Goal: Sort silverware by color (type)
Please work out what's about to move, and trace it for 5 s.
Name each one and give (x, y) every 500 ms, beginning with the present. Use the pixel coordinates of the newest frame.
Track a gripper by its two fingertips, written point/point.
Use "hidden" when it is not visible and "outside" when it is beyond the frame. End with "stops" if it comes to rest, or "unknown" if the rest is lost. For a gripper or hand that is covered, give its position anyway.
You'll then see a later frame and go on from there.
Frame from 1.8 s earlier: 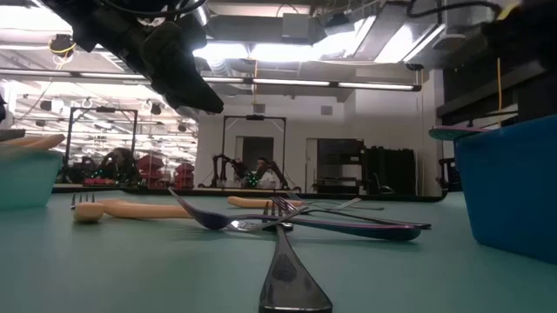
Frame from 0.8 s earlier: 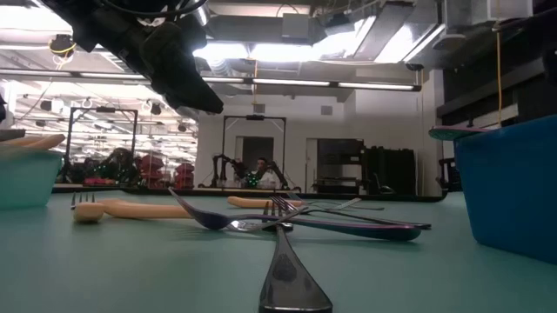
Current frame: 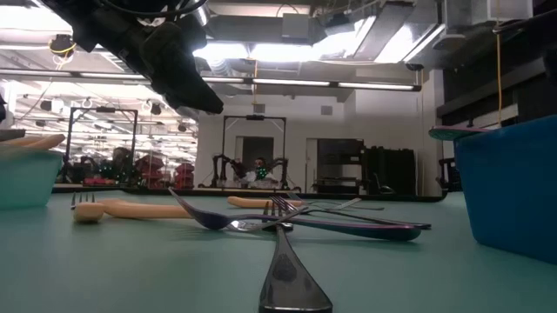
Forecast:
robot's right gripper: outside outside outside outside (503, 32)/(503, 41) (402, 38)/(402, 44) (327, 81)/(327, 83) (302, 162)/(302, 163) (302, 201)/(302, 200) (312, 207)/(312, 206) (311, 207)/(311, 206)

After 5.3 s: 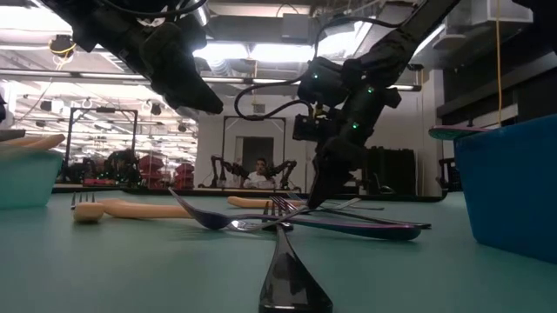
fork with wooden handle: (290, 203) (283, 197) (277, 191) (262, 171) (251, 145) (235, 119) (232, 114) (230, 109) (228, 106) stops
robot's right gripper: (312, 207)/(311, 206) (311, 206)/(311, 206) (304, 203)/(304, 203) (273, 176)/(273, 176) (257, 149)/(257, 149) (245, 128)/(245, 128) (238, 117)/(238, 117) (234, 110)/(234, 110) stops

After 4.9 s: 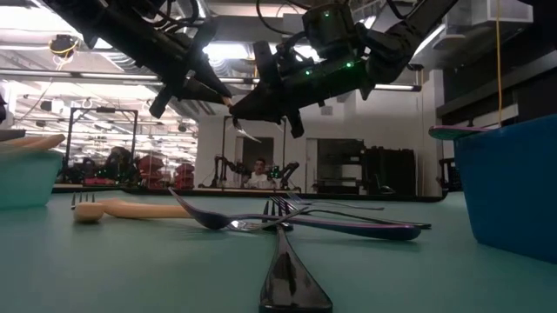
fork with wooden handle: (228, 103) hidden hidden (28, 93) (22, 106) (19, 115) (23, 108) (26, 116) (22, 142) stops
robot's left gripper: (226, 104)/(229, 100) (225, 106)/(228, 103) (197, 75)/(198, 69) (22, 81)/(26, 75) outside outside (4, 114)/(8, 111) (12, 123)/(15, 121) (17, 127)/(24, 123) (5, 118)/(13, 111) (108, 79)/(114, 64)
robot's right gripper: (233, 110)/(234, 110) (230, 107)/(236, 114) (244, 102)/(248, 109) (245, 103)/(249, 111) (247, 108)/(251, 115) (247, 109)/(251, 116) (247, 110)/(251, 116) (248, 112)/(252, 118) (249, 114)/(253, 120) (253, 122)/(257, 127) (255, 126)/(260, 132)

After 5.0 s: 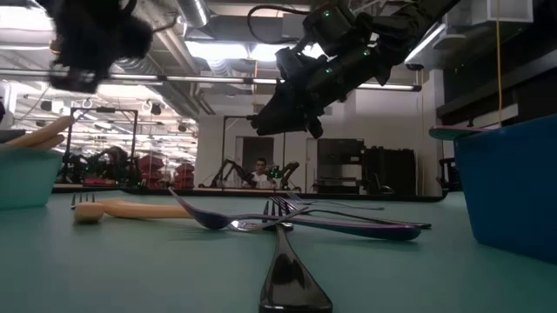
fork with wooden handle: (86, 210) (86, 210) (86, 210) (86, 210) (86, 210) (87, 210) (105, 193) (136, 165) (166, 136) (177, 94) (156, 77)
robot's left gripper: (108, 79)/(114, 64) (169, 68)/(173, 54) (172, 73)/(171, 61) (144, 132)/(131, 124) (101, 189)/(79, 188) (92, 215)/(69, 218) (85, 217)/(72, 218) (86, 213)/(77, 214) (137, 165)/(129, 165) (197, 95)/(195, 92) (182, 77)/(181, 74)

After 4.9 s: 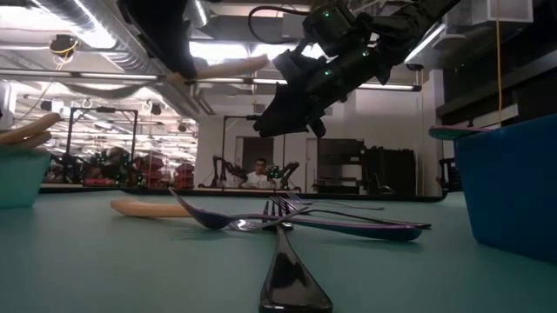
fork with wooden handle: (170, 78) (102, 70) (57, 63) (20, 95) (10, 117) (10, 138) stops
robot's left gripper: (192, 82)/(191, 79) (120, 76)/(120, 75) (73, 64)/(74, 63) (0, 97)/(2, 98) outside outside outside outside outside (17, 79)/(21, 79) (108, 87)/(110, 89)
robot's right gripper: (258, 128)/(263, 133) (257, 128)/(262, 133) (257, 128)/(262, 133) (257, 128)/(262, 133) (257, 128)/(262, 133) (257, 128)/(262, 133) (257, 128)/(262, 133) (257, 128)/(262, 133) (257, 128)/(262, 133) (257, 128)/(262, 133) (262, 108)/(266, 113)

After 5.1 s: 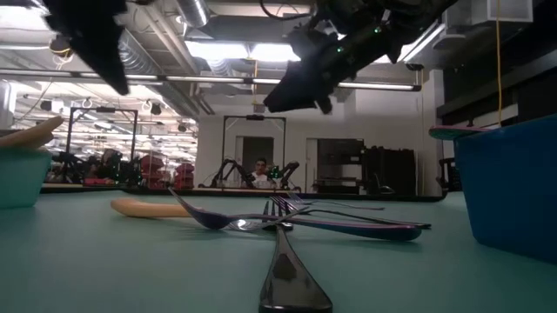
iridescent metal fork: (333, 203) (333, 203) (333, 203) (333, 203) (333, 203) (333, 203) (333, 203) (332, 203) (332, 203) (299, 172) (266, 141)
robot's left gripper: (123, 92)/(125, 93) (203, 109)/(203, 109) (251, 106)/(251, 104) (252, 106)/(253, 104) (252, 105)/(253, 104) (252, 105)/(253, 104) (252, 105)/(253, 104) (252, 105)/(253, 104) (252, 105)/(253, 103) (221, 80)/(222, 76) (178, 52)/(179, 46)
robot's right gripper: (266, 105)/(270, 110) (297, 122)/(302, 124) (317, 139)/(322, 140) (318, 171)/(323, 170) (323, 197)/(327, 196) (319, 200)/(324, 199) (317, 201)/(322, 201) (319, 203)/(320, 203) (319, 204)/(320, 204) (304, 195)/(304, 195) (259, 155)/(259, 155)

